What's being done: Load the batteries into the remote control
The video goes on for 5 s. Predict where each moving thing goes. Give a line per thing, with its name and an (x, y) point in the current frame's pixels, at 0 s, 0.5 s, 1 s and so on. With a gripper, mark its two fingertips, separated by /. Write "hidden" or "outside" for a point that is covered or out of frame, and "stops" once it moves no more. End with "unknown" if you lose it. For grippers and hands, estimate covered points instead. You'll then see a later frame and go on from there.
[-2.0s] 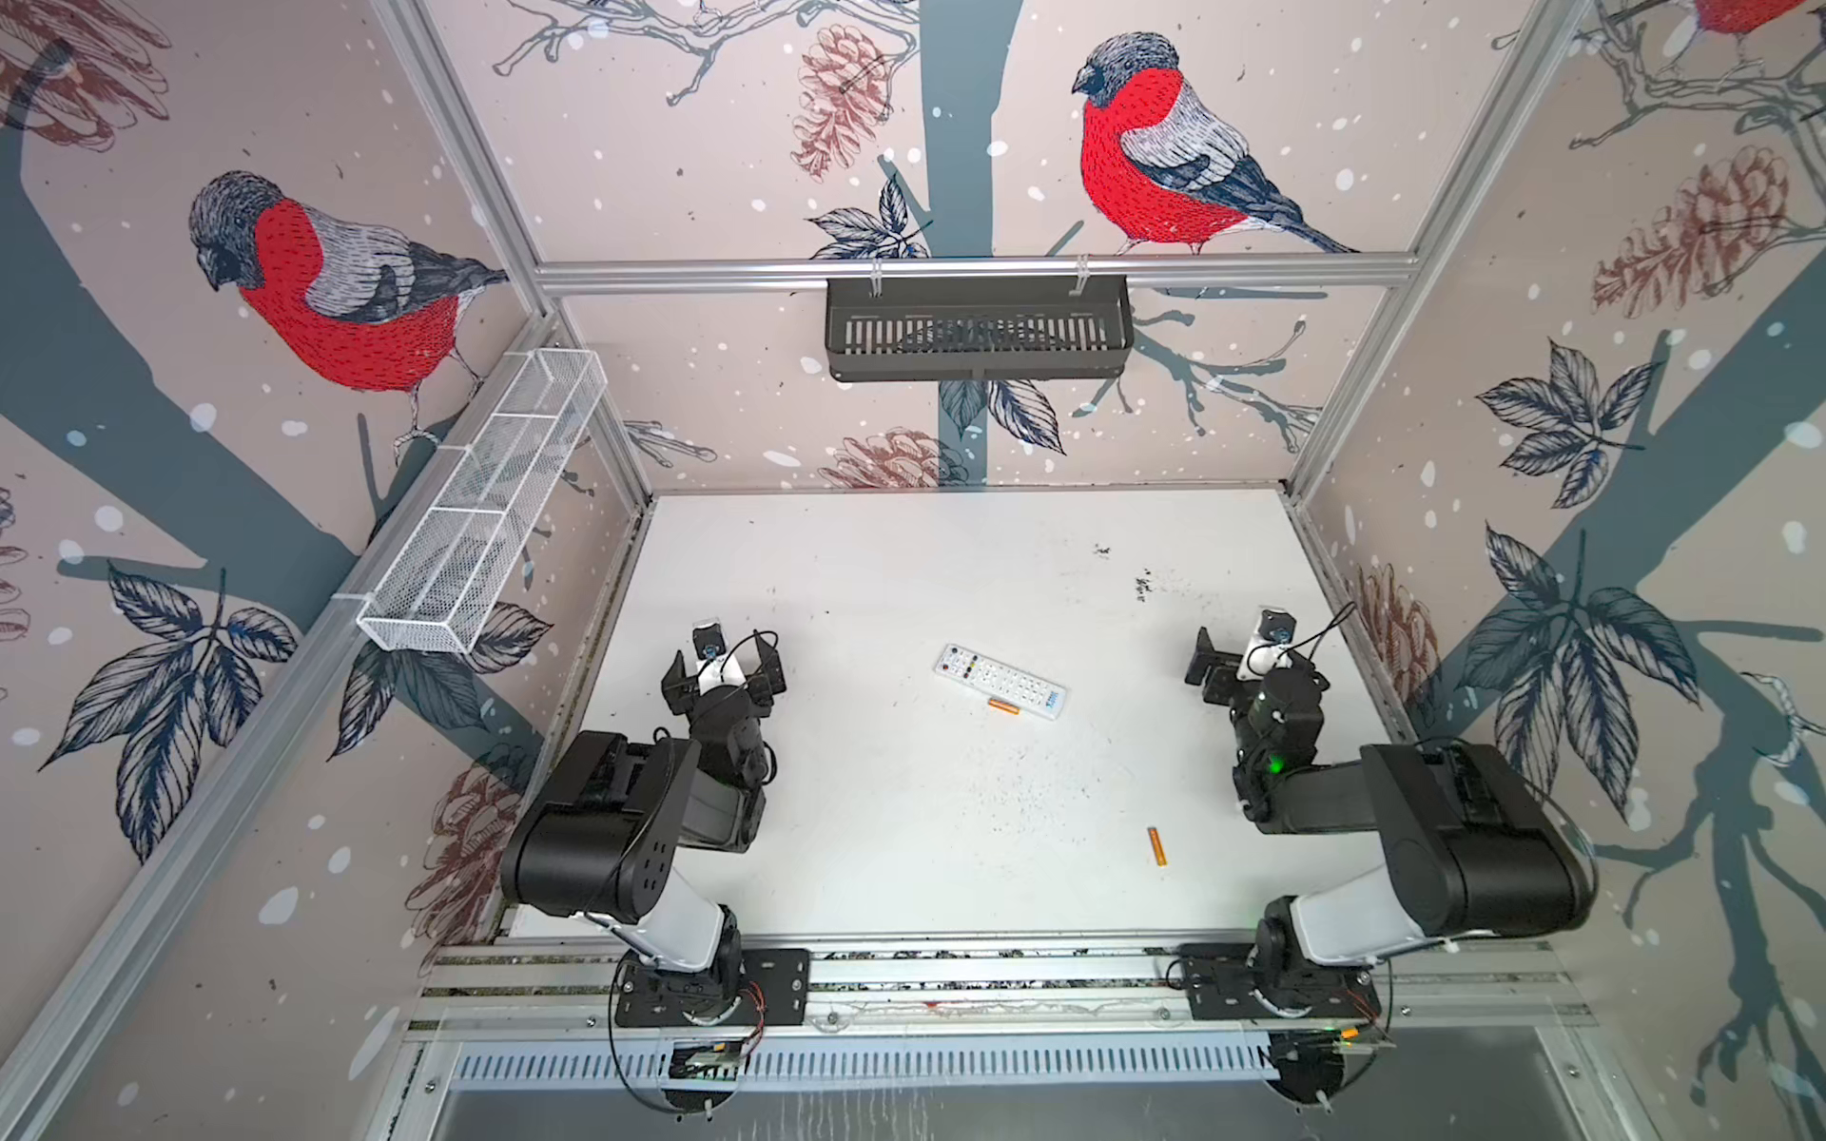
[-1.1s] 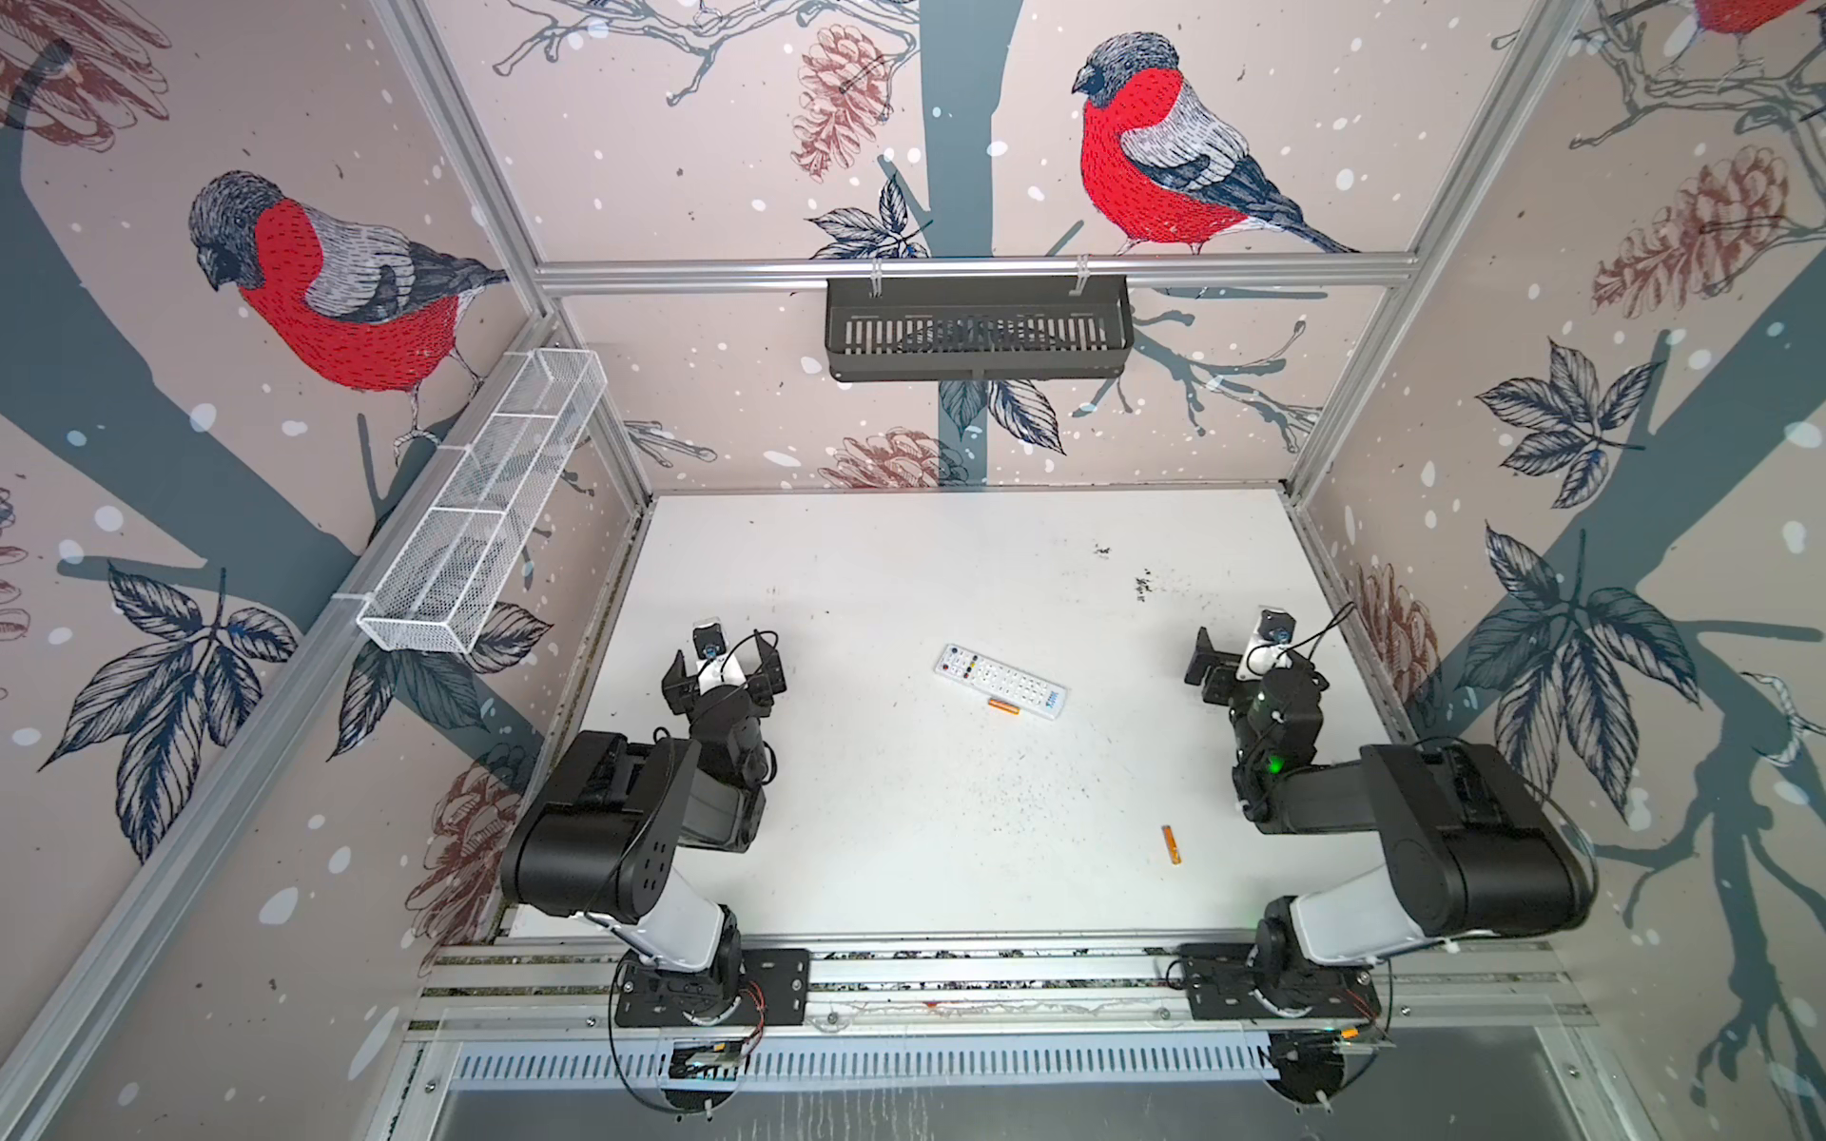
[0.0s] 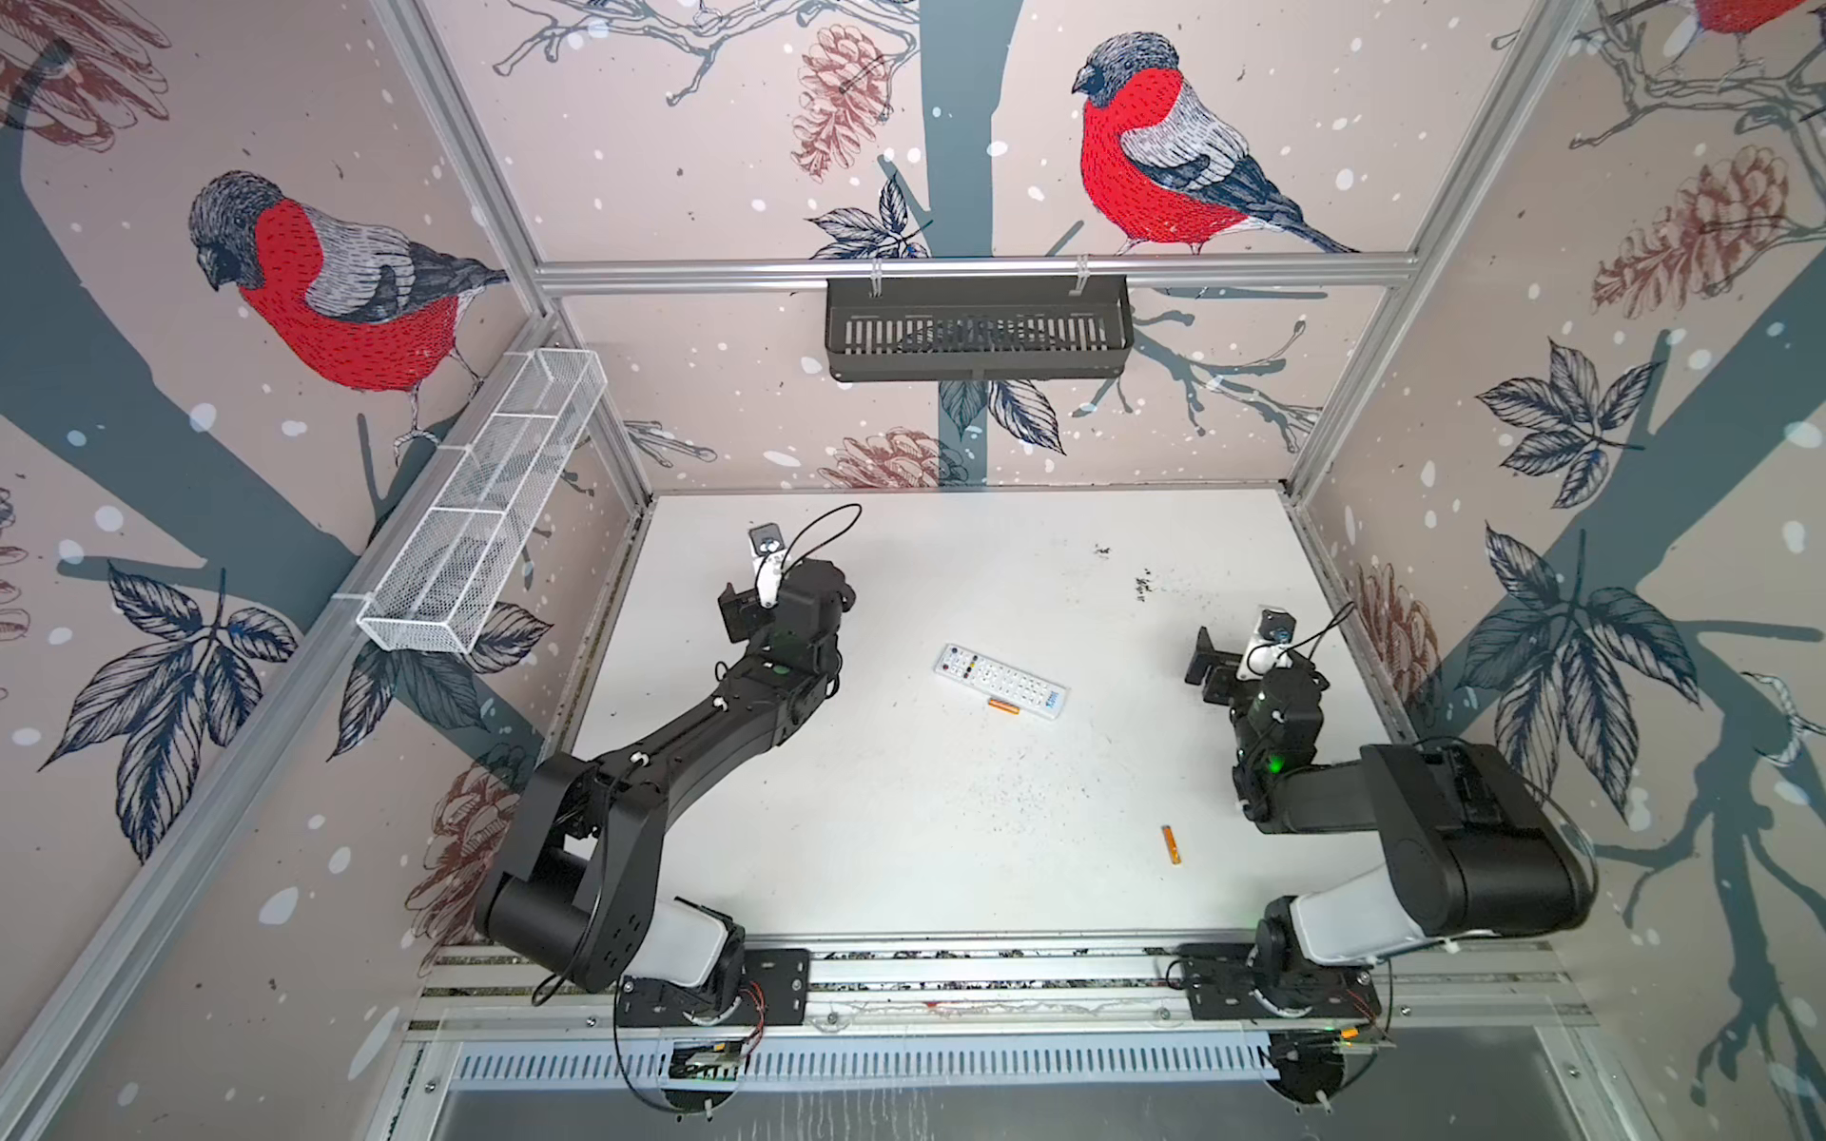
white remote control: (1001, 679) (1001, 679) (1001, 679) (1001, 679) (1001, 674) (1001, 648) (1001, 603) (995, 591) (984, 622) stops
left gripper: (730, 585)/(819, 576) (805, 619)/(885, 616) (847, 619)/(896, 628) (842, 617)/(878, 624) (843, 622)/(876, 626) (862, 638)/(886, 635) (917, 643)/(918, 611) (965, 601)/(943, 572) (987, 608)/(979, 568) (987, 609)/(984, 578) (990, 587)/(975, 565)
right gripper: (1201, 628)/(1284, 636) (1138, 579)/(1227, 582) (1024, 693)/(1059, 648) (1028, 710)/(1054, 669) (1030, 704)/(1048, 673) (1028, 685)/(1044, 664) (1023, 654)/(1041, 635) (1021, 658)/(1037, 634) (1018, 696)/(1033, 665) (1014, 693)/(1029, 663) (990, 682)/(1017, 635)

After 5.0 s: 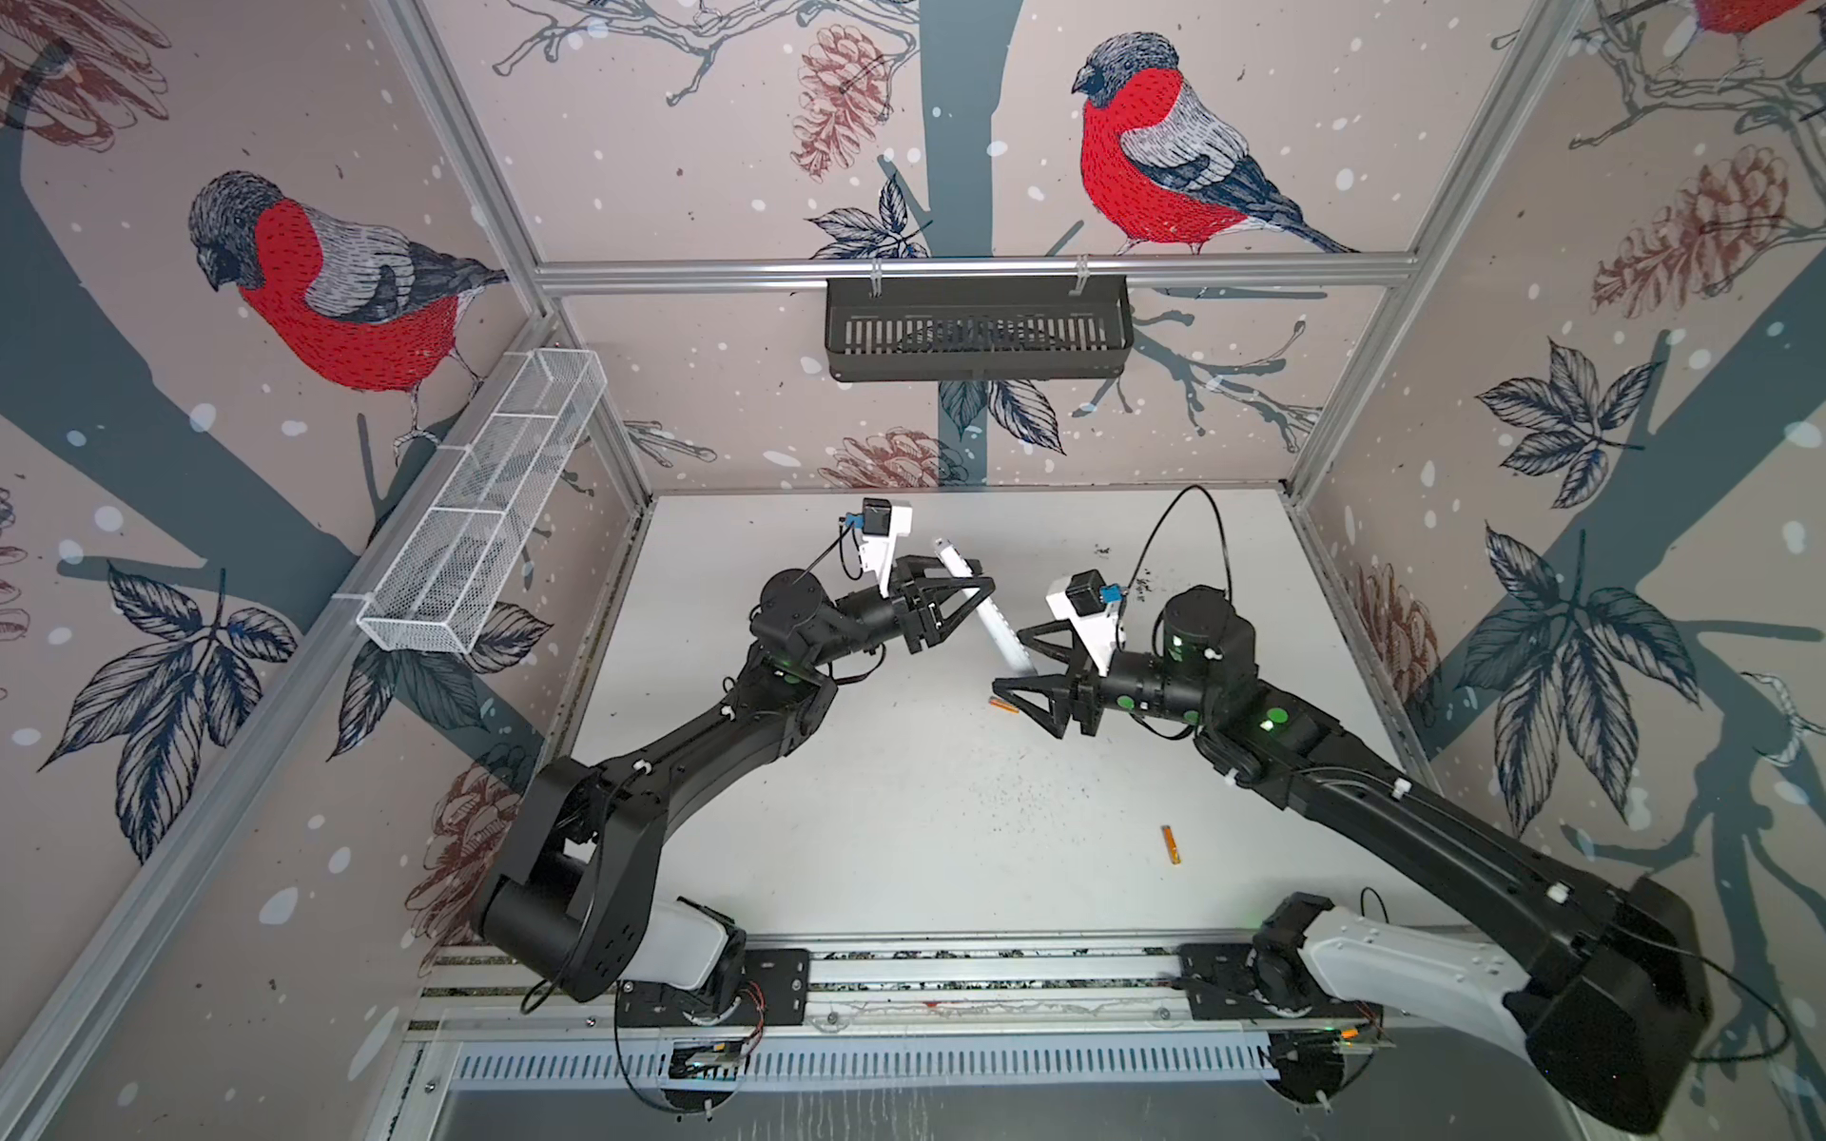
white remote control: (984, 608) (972, 602) (978, 606) (995, 630) (953, 778) (950, 807) (950, 807) (950, 807) (942, 810) (958, 743) (956, 667)
left gripper: (990, 588)/(976, 565) (983, 586)/(963, 572) (987, 595)/(963, 577) (1004, 606)/(973, 581) (995, 615)/(967, 594) (946, 627)/(941, 615) (878, 641)/(884, 623) (844, 652)/(855, 630) (839, 656)/(848, 633) (863, 659)/(871, 644) (944, 665)/(944, 648)
right gripper: (993, 685)/(1019, 636) (960, 655)/(1000, 628) (980, 644)/(1005, 624) (1011, 642)/(1028, 621) (1033, 685)/(1053, 662) (1011, 734)/(1046, 709) (966, 808)/(1001, 772) (962, 829)/(985, 784) (951, 833)/(968, 800) (963, 774)/(983, 751) (956, 710)/(981, 693)

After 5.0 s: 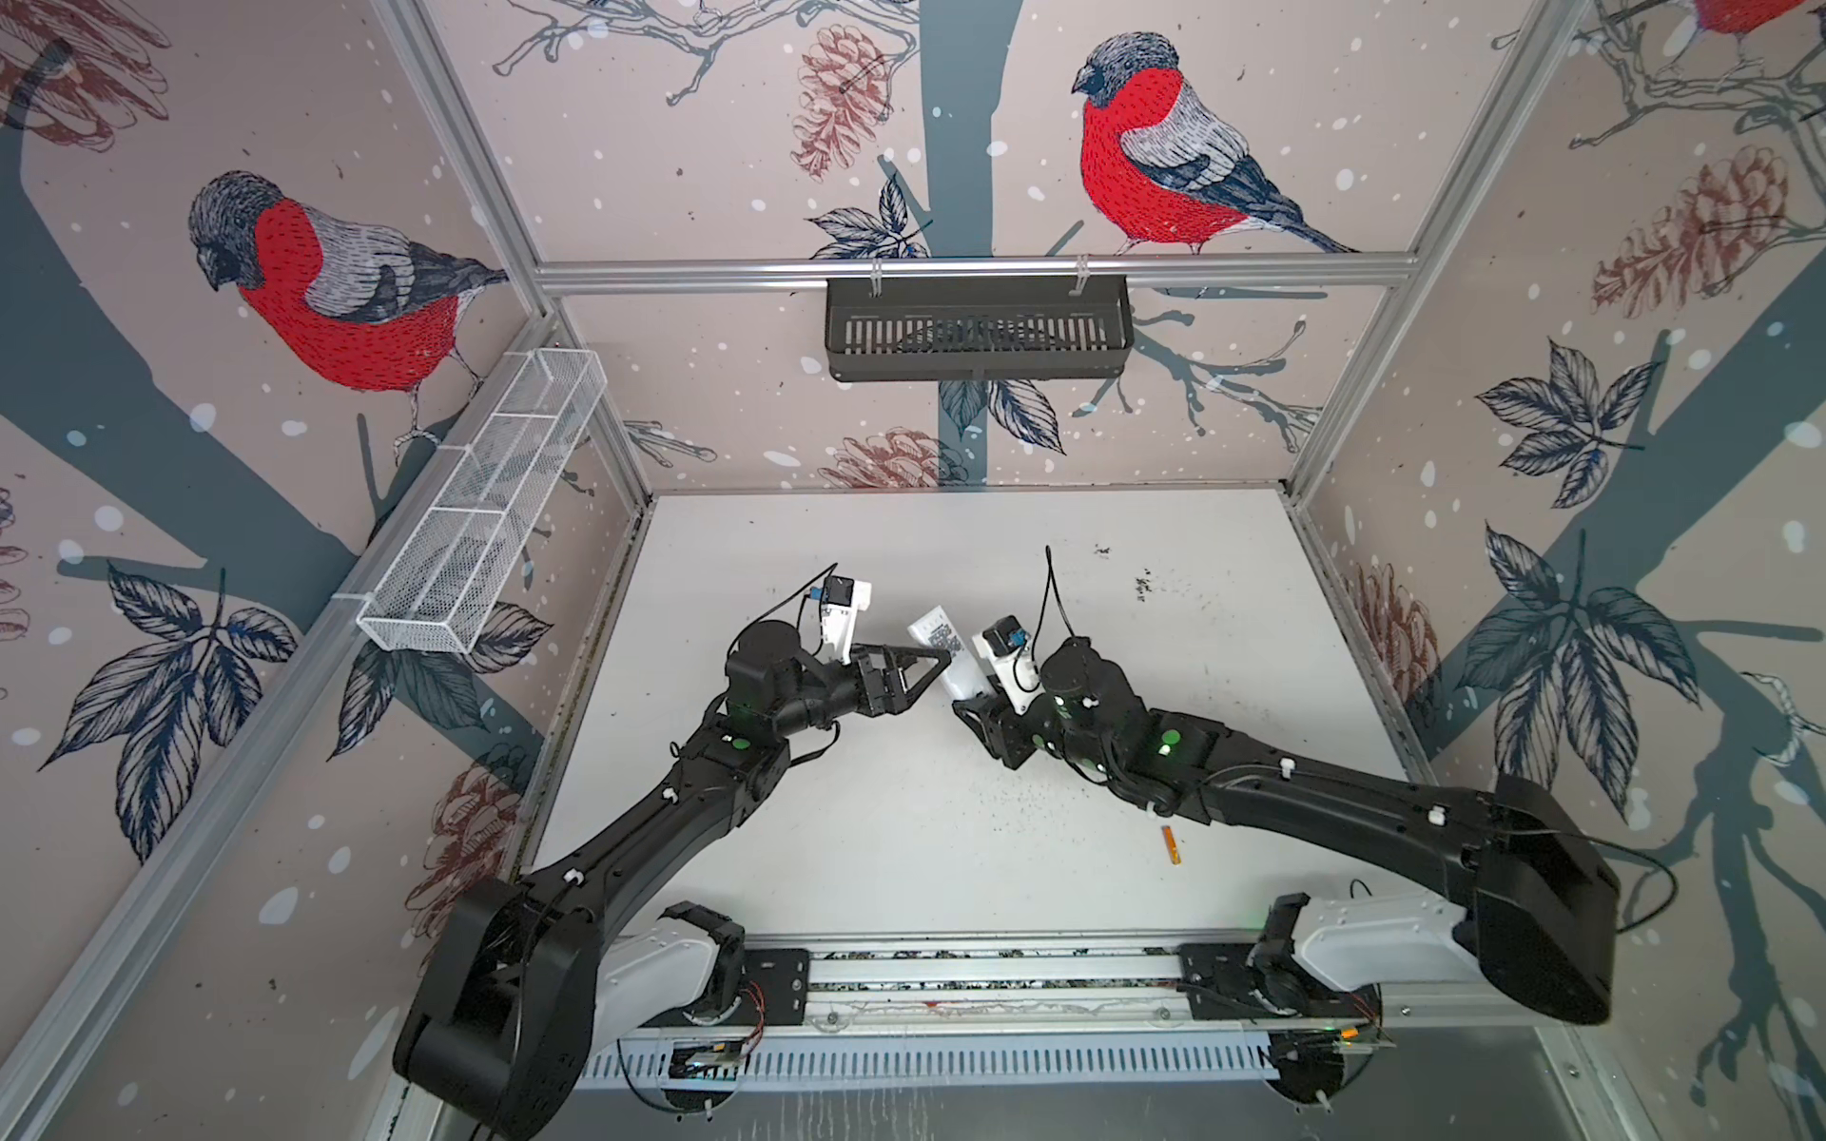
white remote control: (956, 667) (954, 667) (953, 667) (932, 660) (878, 644) (859, 653) stops
left gripper: (944, 665)/(944, 648) (960, 658)/(951, 643) (964, 653)/(952, 639) (938, 639)/(927, 627) (878, 612)/(866, 601) (859, 619)/(847, 610) stops
right gripper: (956, 710)/(981, 693) (951, 710)/(979, 693) (949, 711)/(981, 692) (955, 717)/(1000, 695) (1006, 746)/(1055, 732) (1130, 839)/(1178, 824) (1151, 849)/(1178, 835) (1113, 786)/(1130, 780) (1105, 736)/(1122, 728) stops

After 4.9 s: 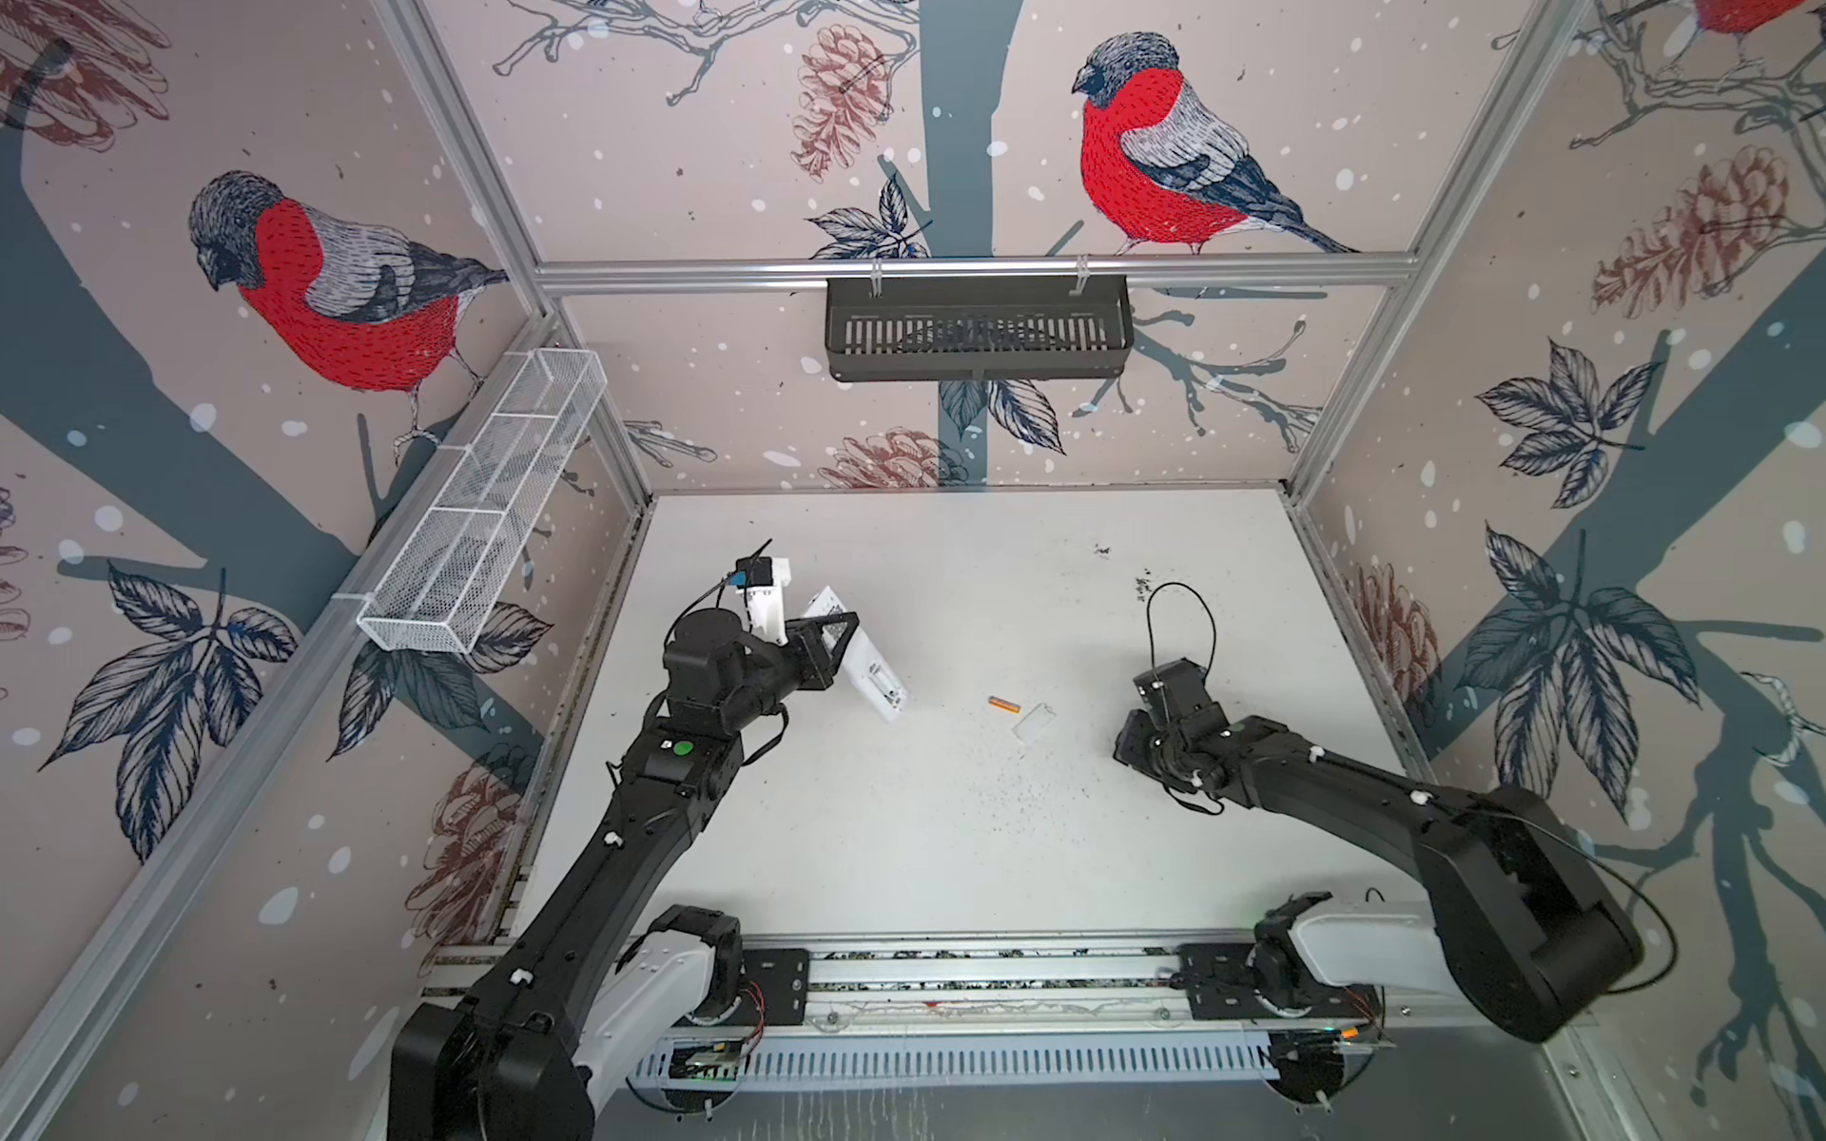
orange battery: hidden (1113, 716) (1090, 679) hidden hidden hidden hidden hidden hidden hidden hidden
right gripper: (1118, 753)/(1136, 745) (1078, 685)/(1099, 659) (1058, 651)/(1075, 625) (1046, 660)/(1060, 634) (1028, 671)/(1040, 645) stops

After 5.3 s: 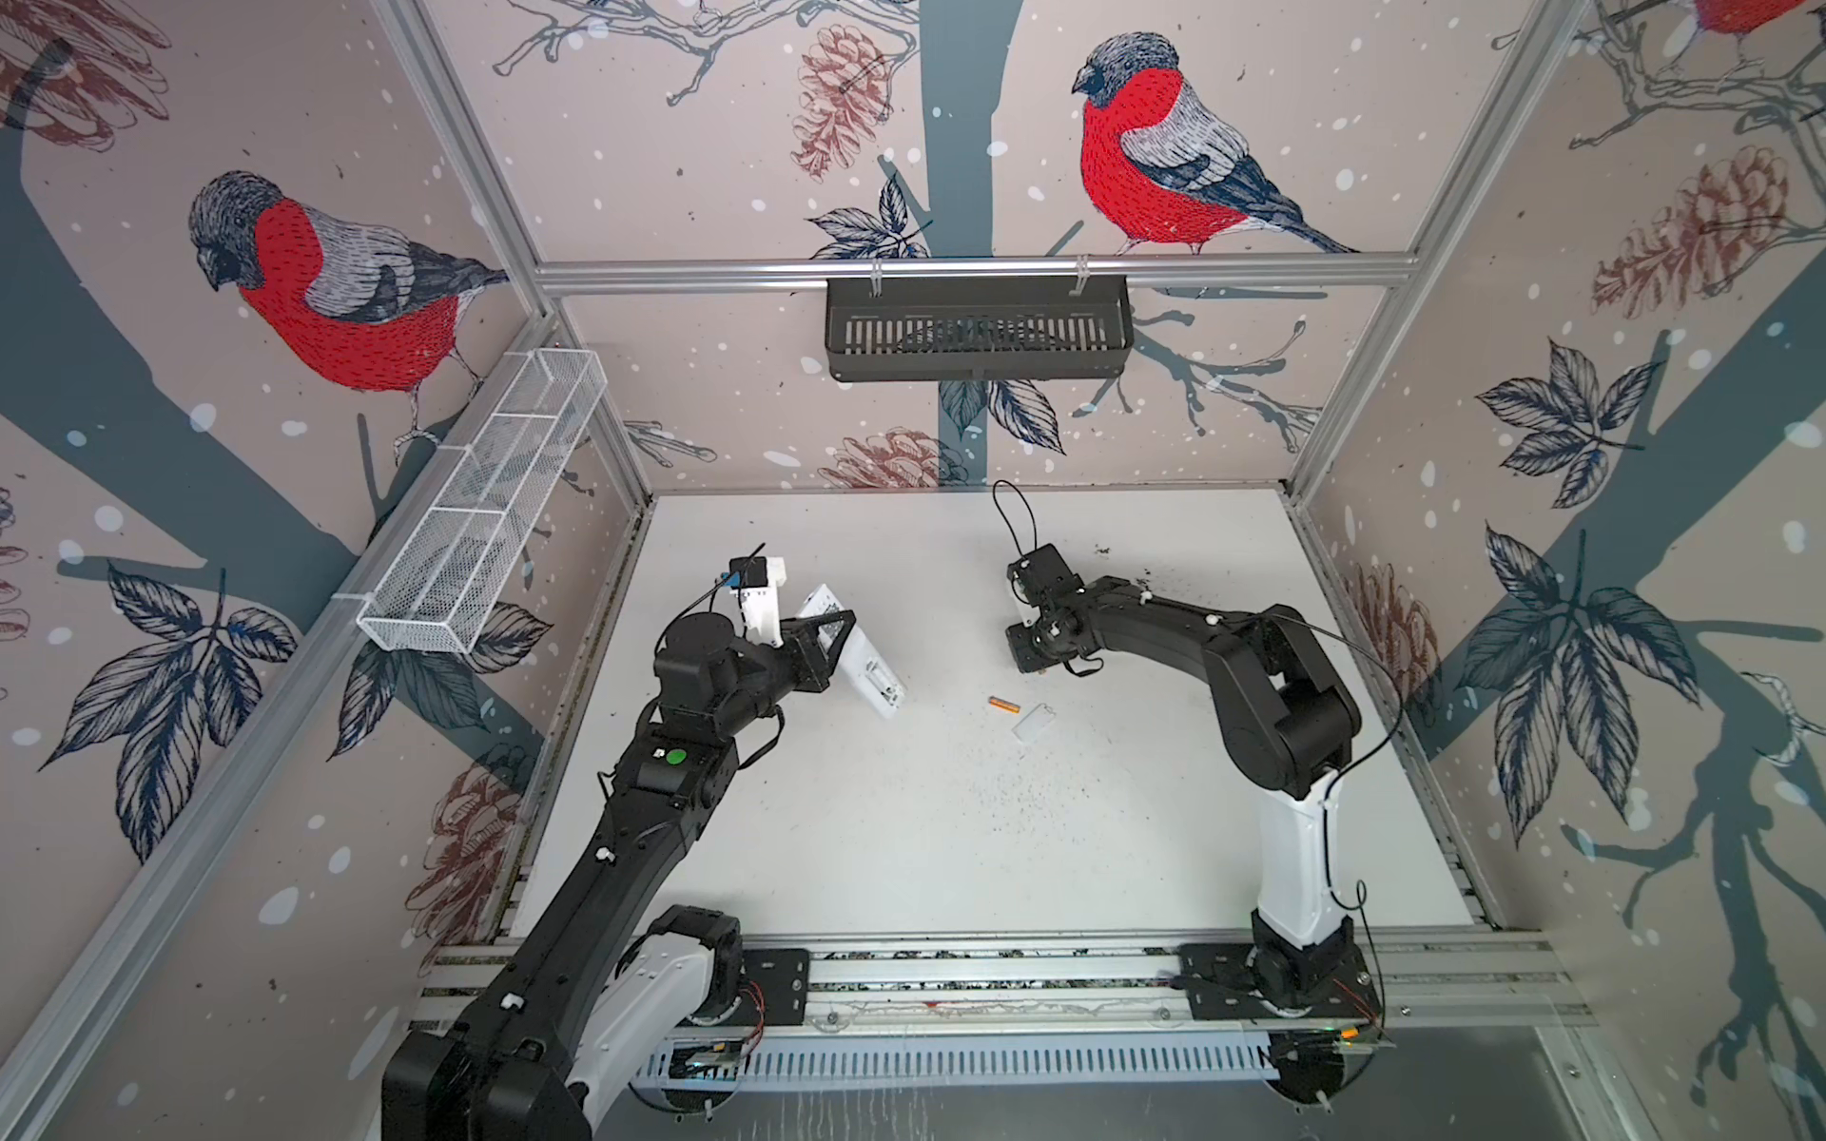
white remote control: (853, 650) (853, 650) (854, 650) (862, 653) (879, 664) (885, 670) (883, 665) (882, 659) (883, 664) (887, 670) (860, 665)
orange battery: hidden hidden hidden hidden (997, 697) (941, 719) (930, 707) (919, 696) hidden hidden (1030, 857)
left gripper: (853, 616)/(845, 608) (853, 616)/(845, 608) (854, 617)/(845, 608) (862, 621)/(851, 612) (879, 630)/(867, 622) (885, 636)/(873, 628) (883, 632)/(872, 623) (882, 628)/(870, 619) (880, 629)/(869, 620) (882, 633)/(870, 625) (854, 630)/(842, 621)
right gripper: (1019, 665)/(1027, 653) (1024, 682)/(1030, 670) (1028, 686)/(1033, 675) (1026, 695)/(1033, 683) (997, 708)/(1009, 697) (944, 727)/(956, 719) (932, 719)/(943, 709) (919, 710)/(930, 699) (921, 713)/(934, 700) (926, 714)/(941, 700) (971, 759)/(995, 747)

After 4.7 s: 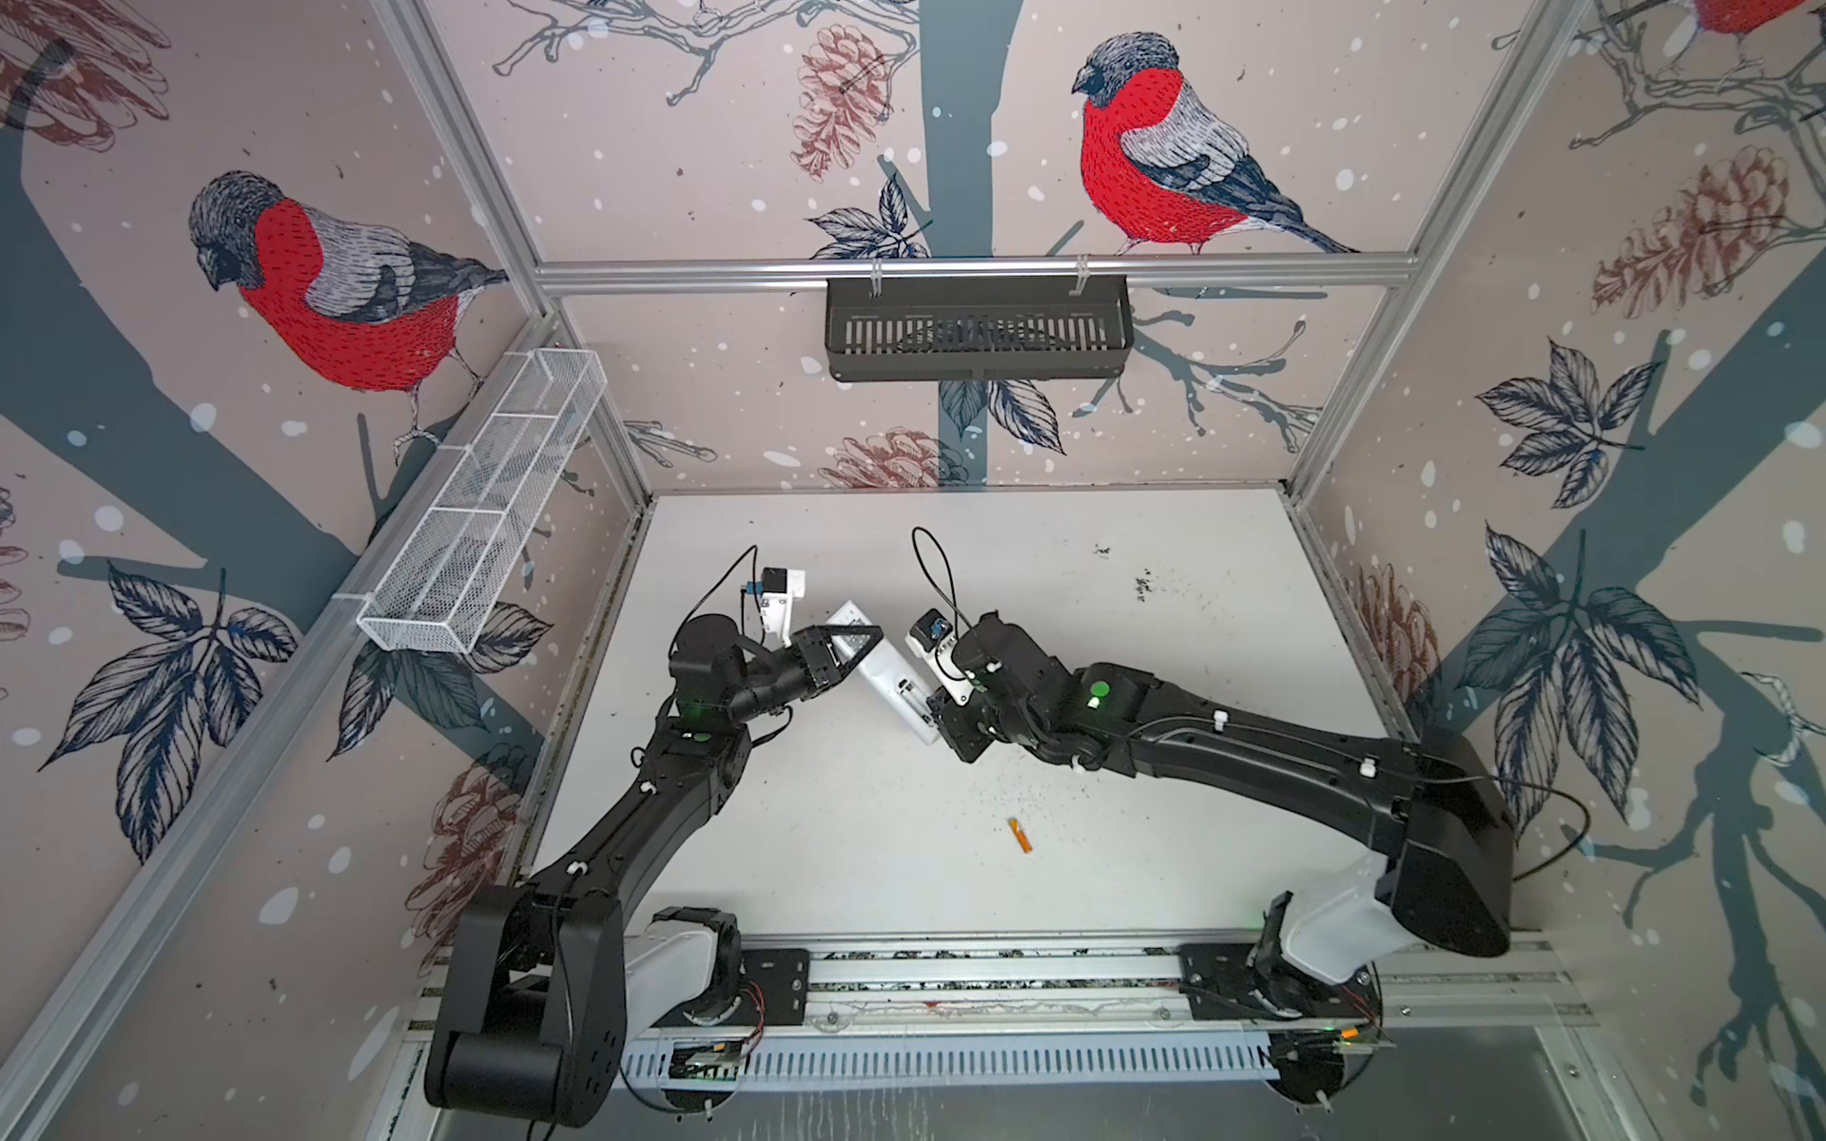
white remote control: (887, 670) (839, 662) (840, 666) (852, 685) (883, 712) (907, 736) (910, 735) (908, 729) stops
orange battery: (1019, 833) (1038, 876) hidden hidden hidden hidden (1033, 830) hidden hidden (1056, 762) hidden
left gripper: (882, 633)/(870, 625) (833, 628)/(822, 619) (834, 634)/(822, 626) (846, 651)/(834, 642) (877, 675)/(866, 667) (901, 699)/(890, 688) (906, 695)/(895, 687) stops
right gripper: (930, 710)/(947, 696) (1003, 802)/(1032, 791) (1030, 893)/(1059, 885) (1032, 900)/(1059, 892) (1030, 899)/(1054, 890) (1028, 859)/(1048, 850) (1031, 835)/(1048, 823) (1035, 789)/(1049, 775) (1024, 764)/(1038, 750) (1010, 753)/(1024, 736) (998, 782)/(1012, 764)

